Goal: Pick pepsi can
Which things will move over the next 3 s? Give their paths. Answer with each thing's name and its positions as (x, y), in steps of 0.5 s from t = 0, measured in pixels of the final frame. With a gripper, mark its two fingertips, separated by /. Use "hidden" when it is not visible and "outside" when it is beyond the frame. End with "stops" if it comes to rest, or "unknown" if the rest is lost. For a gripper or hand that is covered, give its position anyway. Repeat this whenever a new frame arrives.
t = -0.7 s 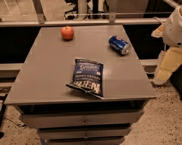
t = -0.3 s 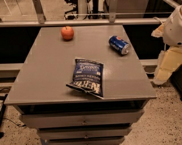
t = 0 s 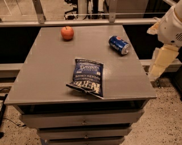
robot gripper: (151, 80)/(148, 32) (139, 66)/(140, 25) (130, 58)/(134, 25) (123, 54)/(129, 28) (115, 50)/(124, 30) (114, 52)/(124, 35) (115, 53)/(124, 38)

